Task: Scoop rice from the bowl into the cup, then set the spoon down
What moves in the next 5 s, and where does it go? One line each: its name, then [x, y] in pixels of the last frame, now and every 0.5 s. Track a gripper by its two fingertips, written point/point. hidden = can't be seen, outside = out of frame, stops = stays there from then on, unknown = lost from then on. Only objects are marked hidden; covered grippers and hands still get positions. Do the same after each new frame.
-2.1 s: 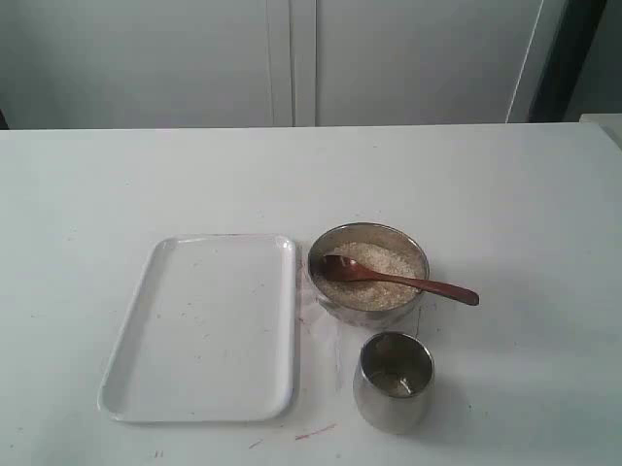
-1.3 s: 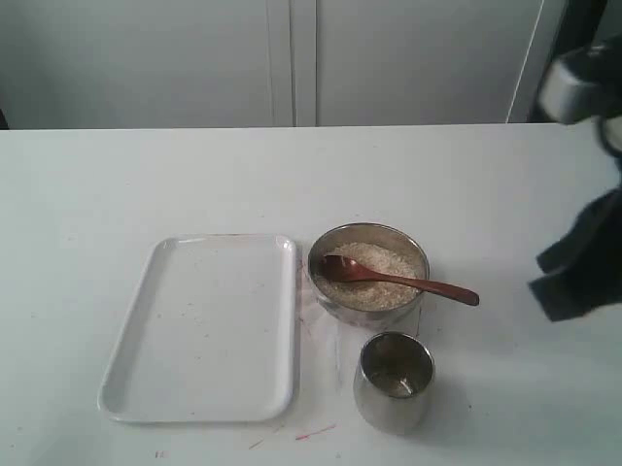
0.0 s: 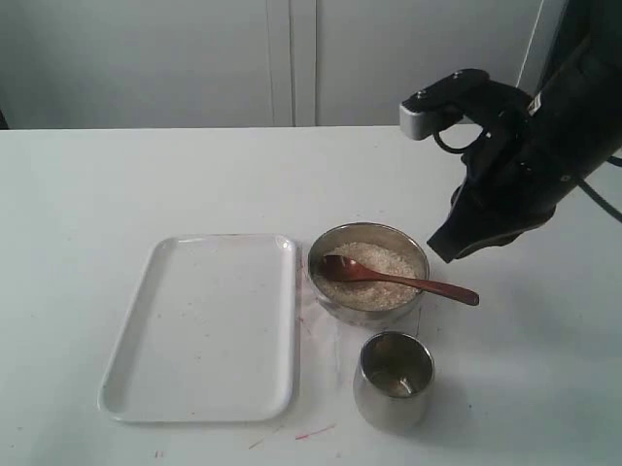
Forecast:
brown wooden spoon: [395, 279] [395, 279] [395, 279] [395, 279] [395, 279] [395, 279] [395, 279] [395, 279] [395, 275] [395, 270] [395, 265]
robot's right gripper: [446, 252]/[446, 252] [454, 253]/[463, 244] [440, 292]/[460, 261] [435, 308]/[451, 276] [429, 309]/[444, 278] [427, 307]/[442, 276] [428, 310]/[444, 280] [426, 315]/[442, 286] [421, 312]/[439, 284] [424, 306]/[435, 290] [425, 294]/[432, 283]

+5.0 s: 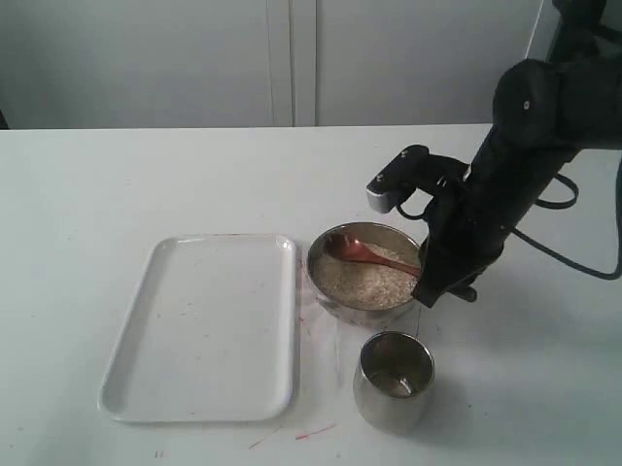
brown wooden spoon: [395, 265] [409, 205] [533, 188] hidden hidden hidden [423, 250] stops
robot's right gripper: [425, 294]/[432, 283] [449, 245]/[460, 233] [591, 258]/[608, 242] [578, 337]/[592, 319] [510, 277]/[516, 258] [470, 257]/[473, 239] [466, 267]/[469, 250] [470, 264]/[473, 247] [476, 258]/[479, 241] [474, 267]/[477, 250] [469, 269]/[472, 252]

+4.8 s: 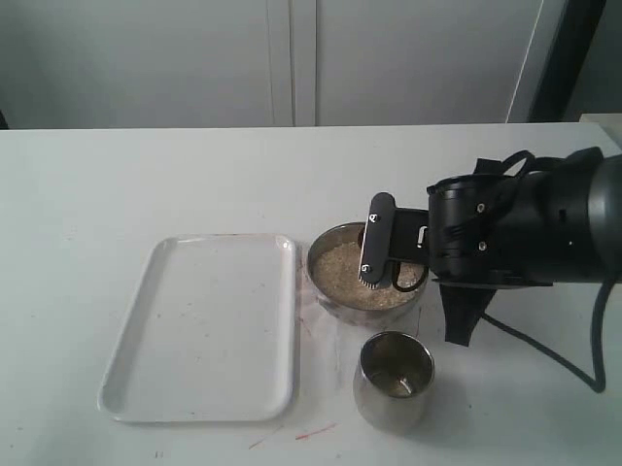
brown wooden spoon: [426, 249] [426, 249] [422, 261] [419, 266] [416, 272] [409, 284] [401, 298] [394, 284] [408, 249] [447, 260] [510, 279]
robot's right gripper: [470, 269]/[473, 252] [469, 271]/[472, 254] [467, 285]/[471, 268] [465, 285]/[468, 267] [463, 300]/[466, 283] [428, 321]/[433, 305] [431, 327]/[439, 314] [424, 315]/[433, 303] [441, 285]/[451, 273] [487, 305]/[498, 291] [566, 343]/[584, 329]

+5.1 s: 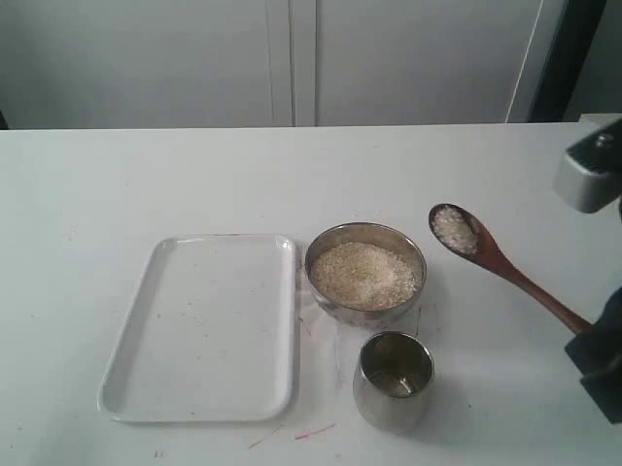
brown wooden spoon: [523, 282] [524, 357] [519, 391] [515, 417] [506, 419] [486, 392] [467, 371] [459, 364] [464, 369] stops
robot's right gripper: [578, 361]/[595, 348] [575, 460]/[593, 446] outside outside outside [558, 453]/[571, 433] [540, 431]/[552, 408] [531, 420]/[542, 397] [544, 428]/[555, 405] [540, 430]/[550, 407] [540, 418]/[550, 395]

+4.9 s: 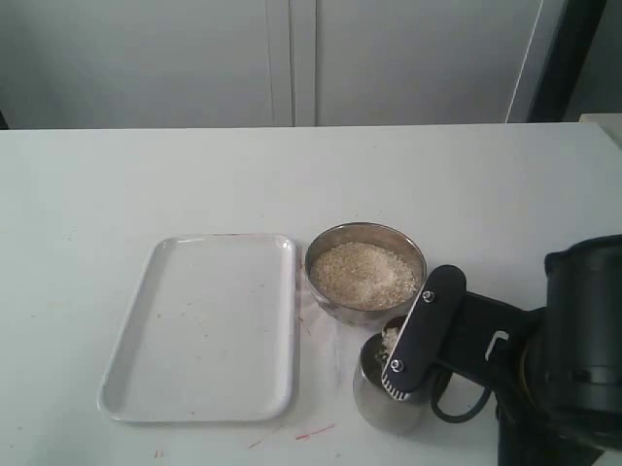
brown wooden spoon: [463, 373] [461, 374] [460, 368] [460, 360] [461, 353] [466, 336] [501, 349] [491, 355] [488, 354] [481, 343] [480, 342]
robot's right gripper: [540, 425]/[550, 401] [541, 421]/[549, 397] [543, 404]/[549, 380] [544, 383]/[548, 358] [547, 367]/[548, 342] [560, 343]/[561, 317] [587, 349]/[587, 323] [577, 355]/[577, 329] [574, 351]/[573, 325] [567, 349]/[566, 323] [566, 331]/[564, 305]

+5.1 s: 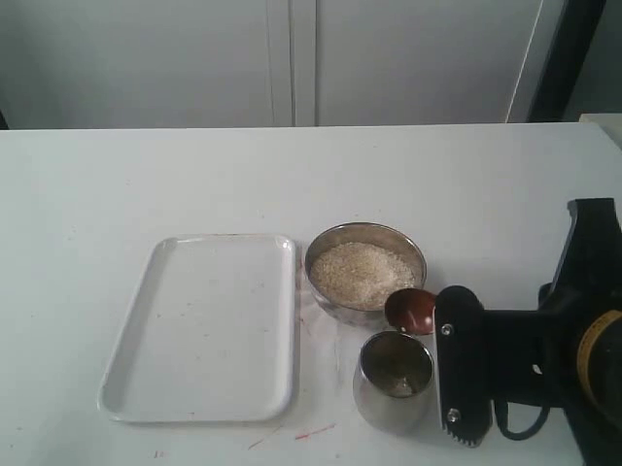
brown wooden spoon: [480, 343] [480, 344] [474, 349] [413, 280] [308, 264] [202, 248] [202, 296] [207, 312] stops
robot's right gripper: [566, 335]/[565, 310] [566, 339]/[565, 313] [557, 368]/[561, 342] [446, 346]/[468, 330] [305, 374]/[330, 365] [188, 263]/[211, 260] [186, 342]/[204, 341] [201, 334]/[218, 333] [202, 332]/[220, 331] [207, 338]/[224, 337] [192, 331]/[220, 331]

